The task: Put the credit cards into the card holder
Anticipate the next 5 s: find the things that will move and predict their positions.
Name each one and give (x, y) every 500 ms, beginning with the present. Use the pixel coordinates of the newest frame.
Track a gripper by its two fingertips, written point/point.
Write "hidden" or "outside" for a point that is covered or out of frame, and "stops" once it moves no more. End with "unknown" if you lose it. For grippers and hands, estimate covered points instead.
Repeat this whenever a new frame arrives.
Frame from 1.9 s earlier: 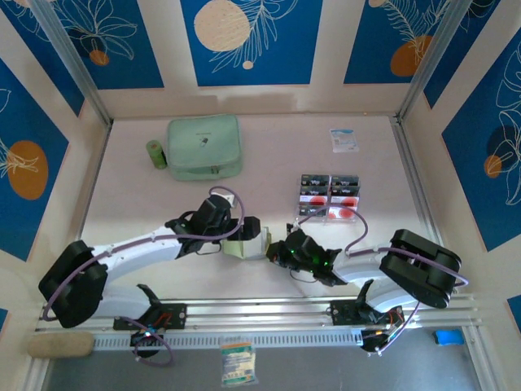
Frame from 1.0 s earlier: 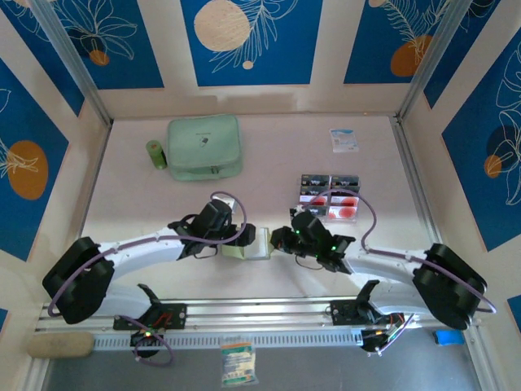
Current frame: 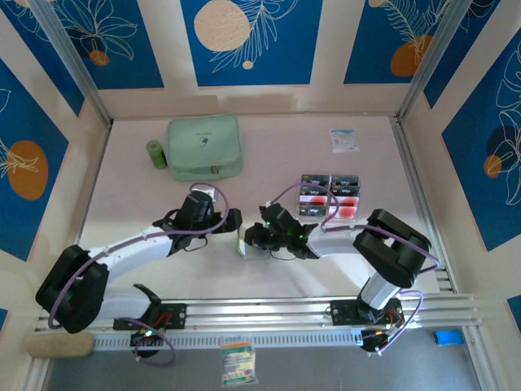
robot's left gripper: (212, 219)/(237, 216) (221, 217)/(243, 210) (238, 211)/(255, 201) (229, 229)/(245, 217) (225, 231)/(243, 220) (225, 229)/(246, 223) (223, 231)/(246, 230) (222, 232)/(245, 232) (222, 232)/(245, 233) (222, 232)/(242, 234) (225, 230)/(240, 232)
robot's right gripper: (246, 237)/(246, 237) (240, 240)/(240, 240) (238, 241)/(239, 241) (240, 242)/(241, 243) (254, 230)/(255, 230) (273, 239)/(274, 239) (263, 233)/(264, 233) (259, 233)/(259, 233) (255, 233)/(255, 233) stops

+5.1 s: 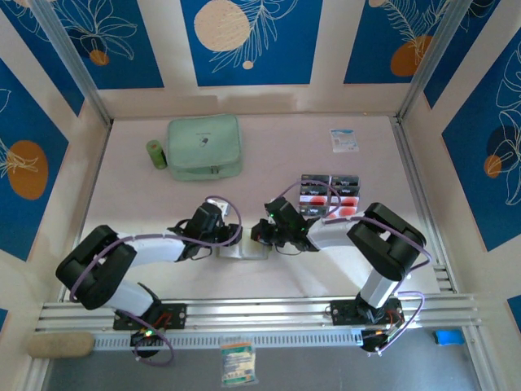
robot's left gripper: (225, 230)/(239, 232) (225, 230)/(238, 232) (225, 229)/(244, 232) (225, 229)/(244, 232) (229, 228)/(242, 230) (223, 226)/(245, 230) (240, 222)/(259, 219) (241, 232)/(257, 225) (231, 235)/(245, 232) (228, 239)/(243, 239) (230, 239)/(240, 239)

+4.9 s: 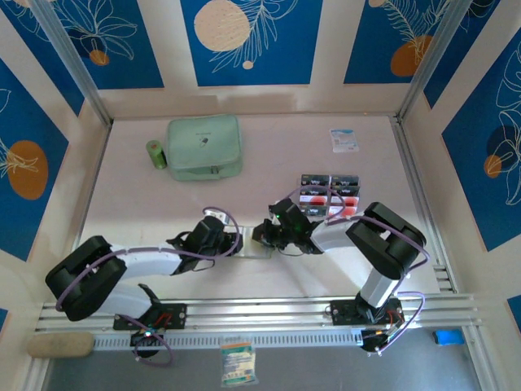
robot's left gripper: (229, 239)/(240, 240) (230, 239)/(241, 239) (230, 237)/(246, 238) (231, 237)/(249, 238) (234, 236)/(245, 237) (235, 236)/(244, 237) (235, 235)/(244, 237) (233, 235)/(247, 237) (212, 231)/(236, 233) (196, 237)/(221, 235) (194, 243)/(220, 241)
robot's right gripper: (253, 235)/(254, 236) (254, 229)/(262, 232) (263, 237)/(264, 237) (254, 236)/(254, 236) (252, 234)/(252, 235) (251, 224)/(261, 228) (250, 227)/(260, 232) (245, 225)/(254, 229) (239, 227)/(250, 231) (224, 225)/(237, 229) (224, 227)/(237, 233)

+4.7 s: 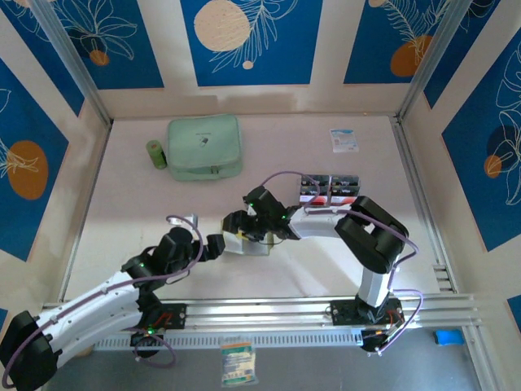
robot's right gripper: (225, 228)/(238, 233) (225, 226)/(237, 232) (226, 223)/(237, 231) (237, 226)/(240, 228) (239, 234)/(240, 234) (238, 233)/(240, 234) (269, 217)/(273, 218) (294, 226)/(298, 227) (298, 218)/(301, 219) (287, 196)/(292, 197) (296, 187)/(312, 185)

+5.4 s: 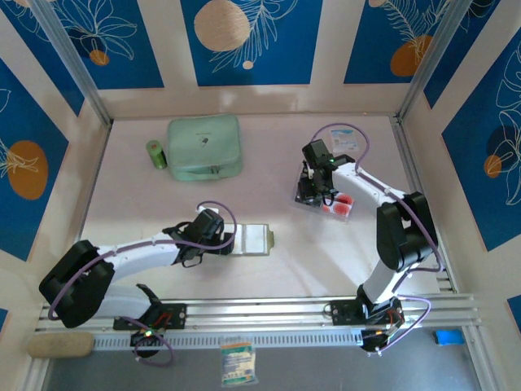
robot's right gripper: (307, 195)/(323, 192) (307, 197)/(321, 193) (307, 203)/(319, 201) (303, 205)/(314, 202) (294, 208)/(301, 207) (288, 200)/(293, 199) (280, 184)/(287, 183) (299, 182)/(308, 180) (307, 186)/(316, 182) (308, 189)/(315, 186) (309, 188)/(310, 187)

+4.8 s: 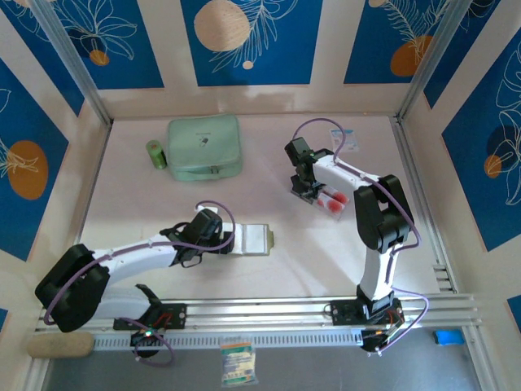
black VIP credit card: (304, 191) (300, 190) (297, 188) (294, 185) (280, 195) (253, 226) (245, 233) (243, 234) (248, 234) stops
robot's right gripper: (309, 188)/(313, 187) (305, 189)/(306, 189) (304, 189)/(304, 189) (300, 186)/(301, 186) (287, 183)/(287, 183) (260, 225)/(260, 225) (251, 232)/(252, 232) (251, 233)/(251, 233) (255, 234)/(255, 234) stops

